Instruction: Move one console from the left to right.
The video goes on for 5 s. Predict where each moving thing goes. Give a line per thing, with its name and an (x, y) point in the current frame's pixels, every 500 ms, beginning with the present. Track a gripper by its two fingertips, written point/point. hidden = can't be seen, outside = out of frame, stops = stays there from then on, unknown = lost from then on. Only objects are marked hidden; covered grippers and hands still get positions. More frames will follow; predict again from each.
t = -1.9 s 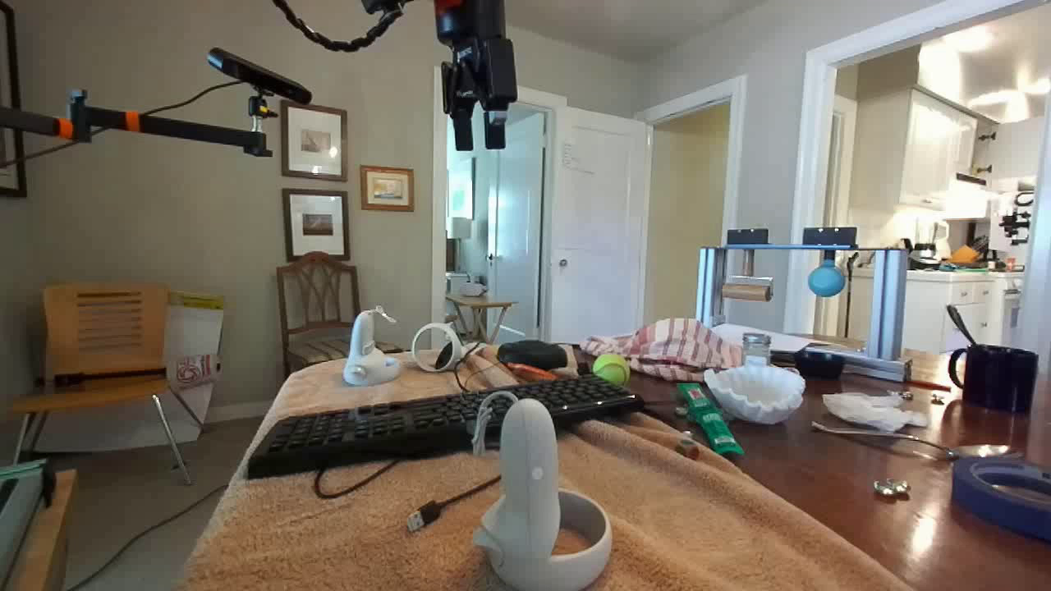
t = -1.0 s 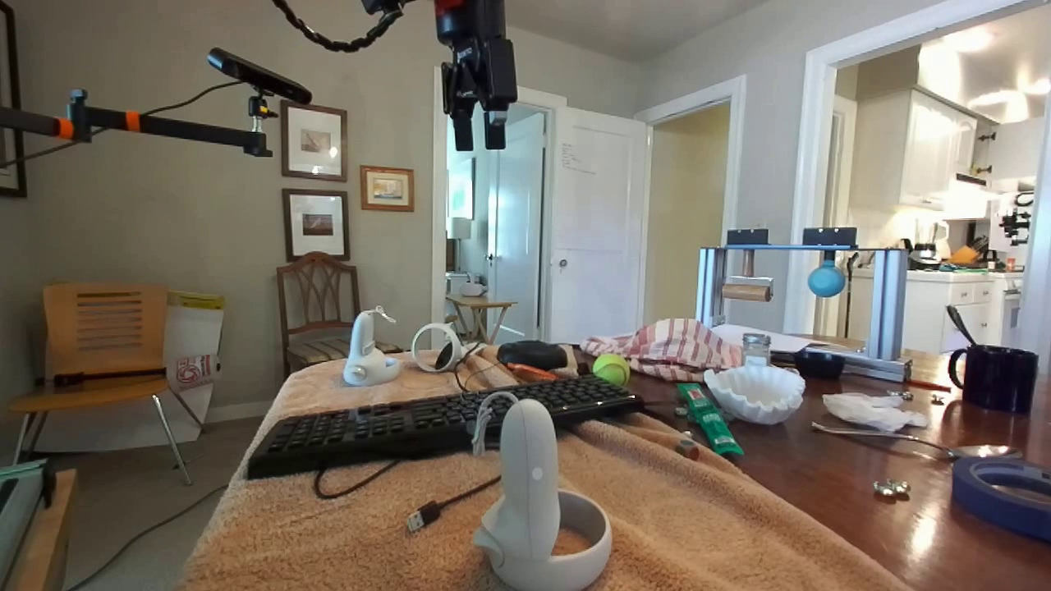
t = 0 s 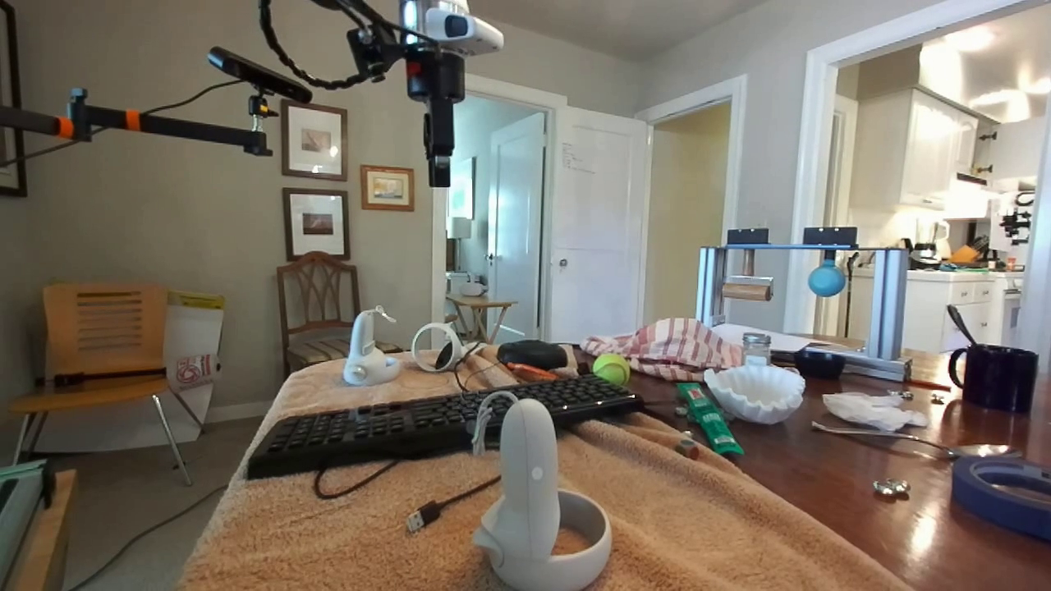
white VR controller: (370, 356) (370, 356) (370, 356) (370, 356) (370, 356) (370, 356) (370, 356) (370, 356) (370, 356) (372, 355) (368, 319)
gripper: (444, 188)/(438, 188) (413, 210)/(411, 208) (400, 226)/(399, 222) (392, 236)/(391, 231) (388, 264)/(390, 253) (388, 292)/(389, 278) (383, 311)/(383, 296) (385, 323)/(386, 312) (391, 322)/(391, 321) (392, 315)/(393, 314) (396, 263)/(396, 263)

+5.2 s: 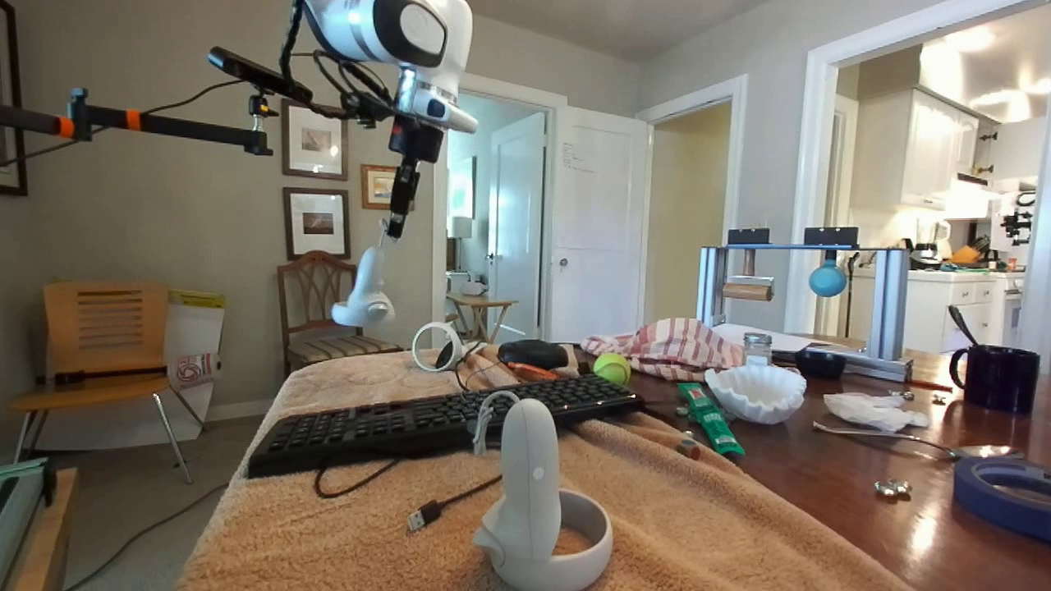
white VR controller: (365, 297) (383, 286) (401, 275) (430, 271) (495, 296) (546, 329) (597, 364) (630, 414) (626, 451) (638, 466) (653, 478)
gripper: (394, 239)/(395, 239) (430, 205)/(431, 204) (441, 190)/(442, 190) (454, 184)/(456, 184) (492, 191)/(495, 191) (553, 221)/(557, 220) (626, 248)/(629, 247) (658, 302)/(661, 301) (664, 345)/(668, 343) (665, 361)/(669, 360) (667, 371)/(671, 369)

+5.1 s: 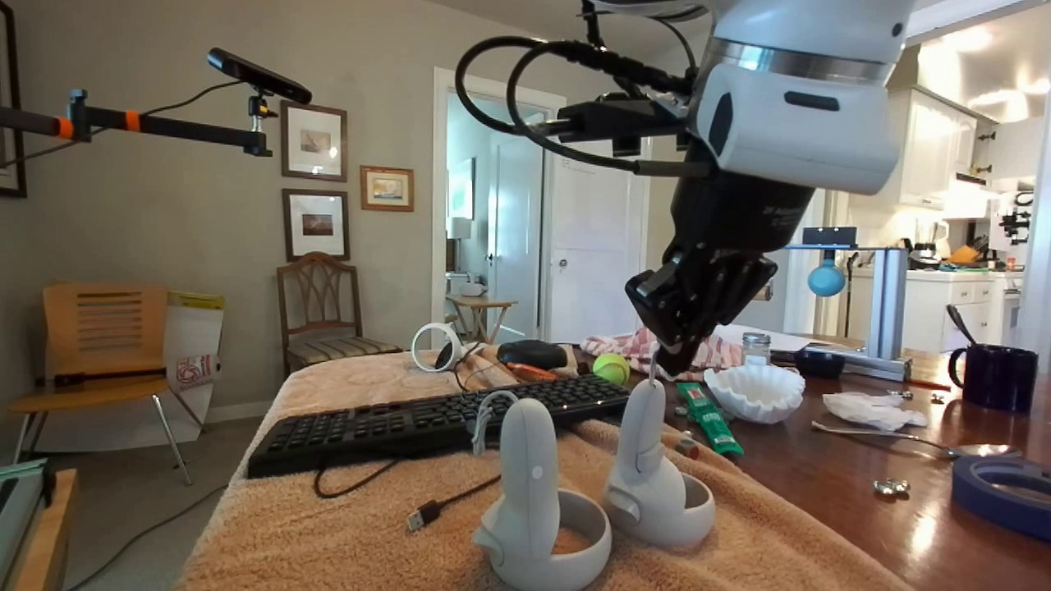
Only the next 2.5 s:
gripper: (666, 371)/(670, 370) (652, 366)/(668, 359) (612, 296)/(658, 283) (540, 200)/(578, 205) (506, 151)/(520, 165) (476, 111)/(469, 131)

